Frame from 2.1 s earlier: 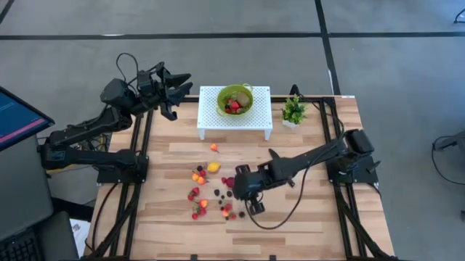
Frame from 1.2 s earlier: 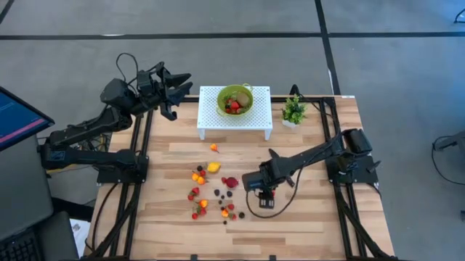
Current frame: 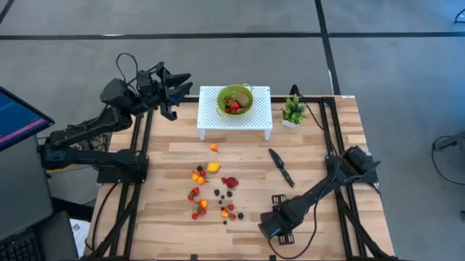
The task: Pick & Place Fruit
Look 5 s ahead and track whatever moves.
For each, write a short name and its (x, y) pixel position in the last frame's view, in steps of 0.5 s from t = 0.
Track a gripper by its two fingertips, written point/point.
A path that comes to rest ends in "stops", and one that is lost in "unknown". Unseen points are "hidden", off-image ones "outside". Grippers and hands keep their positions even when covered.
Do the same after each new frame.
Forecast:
small red strawberry: hidden hidden hidden hidden hidden hidden hidden hidden (229, 106) (234, 96) (234, 96)
robot's right gripper: (279, 227)/(278, 217) (279, 219)/(278, 212) (277, 213)/(276, 206) (277, 212)/(276, 206) (276, 211)/(276, 208) (275, 211)/(275, 211) (257, 202)/(257, 202) (225, 161)/(225, 161) (224, 105)/(224, 105) (231, 89)/(231, 89) (232, 87)/(232, 87)

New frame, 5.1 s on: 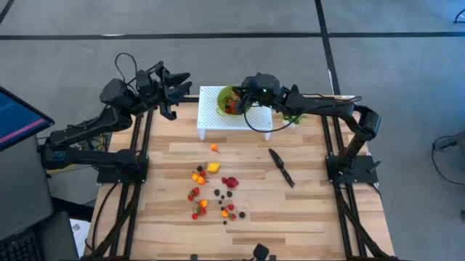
robot's right gripper: (232, 88)/(232, 88) (231, 90)/(233, 87) (223, 112)/(223, 108) (226, 167)/(225, 163) (243, 213)/(242, 207) (247, 223)/(244, 211) (246, 221)/(243, 209) (242, 223)/(240, 211) (242, 222)/(240, 211) (242, 218)/(241, 213) (242, 218)/(241, 213)

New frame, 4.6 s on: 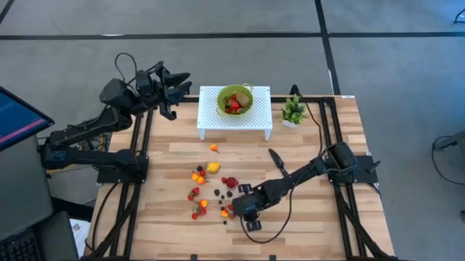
dark blackberry: hidden hidden hidden (227, 129) (232, 101) (233, 99) stops
robot's right gripper: (242, 219)/(240, 213) (242, 218)/(241, 213) (237, 194)/(236, 189) (222, 122)/(223, 116) (229, 103)/(231, 98) (232, 99)/(235, 94) (231, 97)/(236, 88) (255, 121)/(255, 120) (277, 132)/(277, 132) (302, 134)/(302, 134) (322, 136)/(322, 135)

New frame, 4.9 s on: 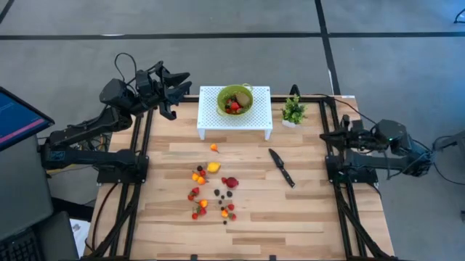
robot's left gripper: (190, 74)/(191, 81) (190, 74)/(191, 81) (189, 73)/(190, 80) (190, 74)/(191, 81) (211, 119)/(210, 127) (223, 128)/(224, 142) (226, 133)/(231, 146) (215, 137)/(224, 145) (212, 143)/(222, 150) stops

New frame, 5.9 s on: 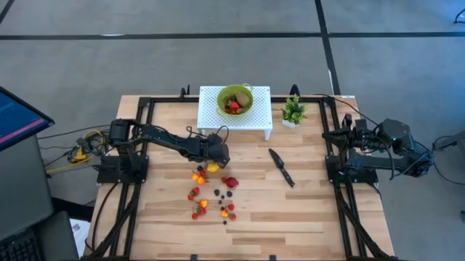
orange-red cherry: hidden hidden hidden (225, 108) (227, 102) (228, 96) (225, 102) stops
robot's left gripper: (215, 148)/(219, 151) (218, 150)/(222, 154) (232, 132)/(235, 137) (221, 95)/(224, 100) (227, 91)/(231, 95) (229, 93)/(233, 97) (227, 92)/(233, 98) (227, 98)/(232, 107) (223, 136)/(224, 146) (216, 155)/(215, 168) (204, 154)/(203, 169)

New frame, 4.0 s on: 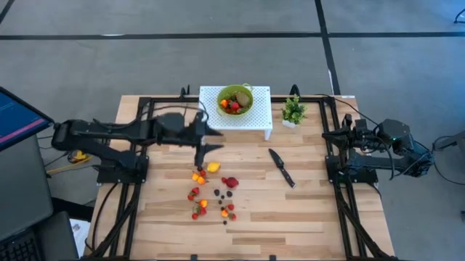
yellow-orange cherry: (195, 177) (195, 177) (195, 177) (195, 177) (195, 177) hidden hidden hidden hidden (206, 166) (215, 129)
robot's left gripper: (223, 136)/(224, 146) (216, 155)/(215, 168) (204, 154)/(203, 169) (191, 163)/(189, 175) (193, 167)/(189, 179) (195, 172)/(191, 183) (197, 175)/(193, 185) (197, 176)/(195, 182) (197, 176)/(195, 182) (210, 167)/(209, 173) (217, 121)/(219, 129)

